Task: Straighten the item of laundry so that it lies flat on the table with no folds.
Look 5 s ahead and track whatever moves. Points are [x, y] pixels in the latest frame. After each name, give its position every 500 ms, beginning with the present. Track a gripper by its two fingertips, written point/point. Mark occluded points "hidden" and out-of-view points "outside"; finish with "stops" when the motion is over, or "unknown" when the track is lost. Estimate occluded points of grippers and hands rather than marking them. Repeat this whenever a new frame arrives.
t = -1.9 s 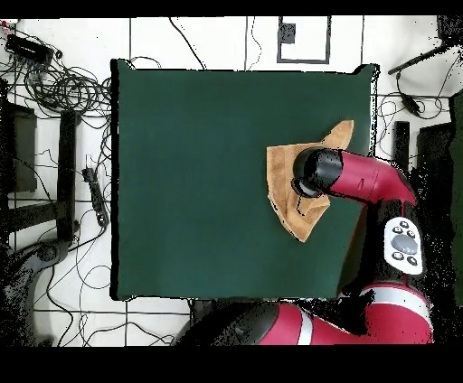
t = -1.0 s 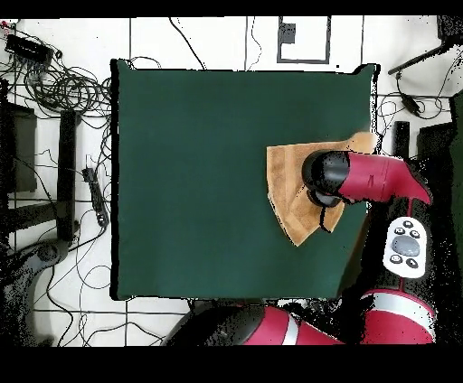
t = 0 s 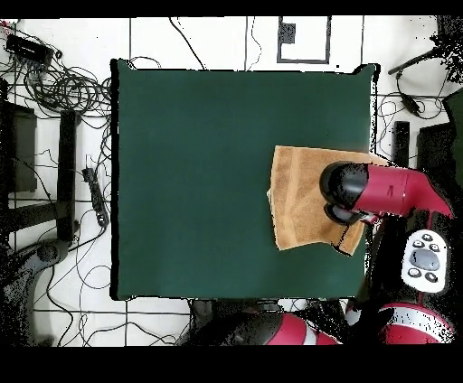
gripper: [363, 215]/[363, 215] [371, 210]/[373, 212] [366, 205]/[380, 214] [358, 200]/[371, 209] [359, 189]/[370, 199] [349, 180]/[361, 190] [336, 174]/[348, 183] [324, 171]/[336, 179] [317, 172]/[329, 180] [307, 171]/[319, 178] [307, 170]/[319, 178]

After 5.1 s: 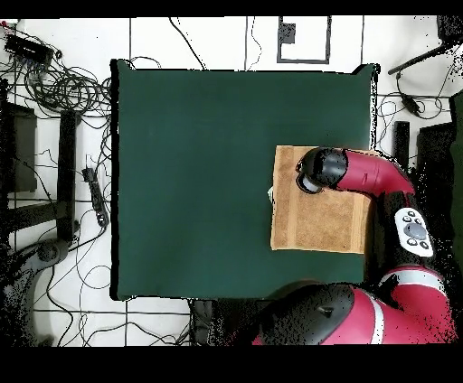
tan towel: [323, 199] [323, 199] [323, 199] [323, 198] [316, 190] [314, 187] [311, 185] [305, 179] [300, 178] [296, 178] [295, 178]
gripper: [307, 170]/[319, 178] [307, 170]/[318, 178] [307, 170]/[318, 178] [305, 169]/[317, 176] [296, 160]/[309, 166] [295, 158]/[308, 165] [291, 155]/[302, 163] [281, 151]/[292, 159] [272, 152]/[281, 161] [268, 153]/[277, 162] [269, 155]/[281, 161]

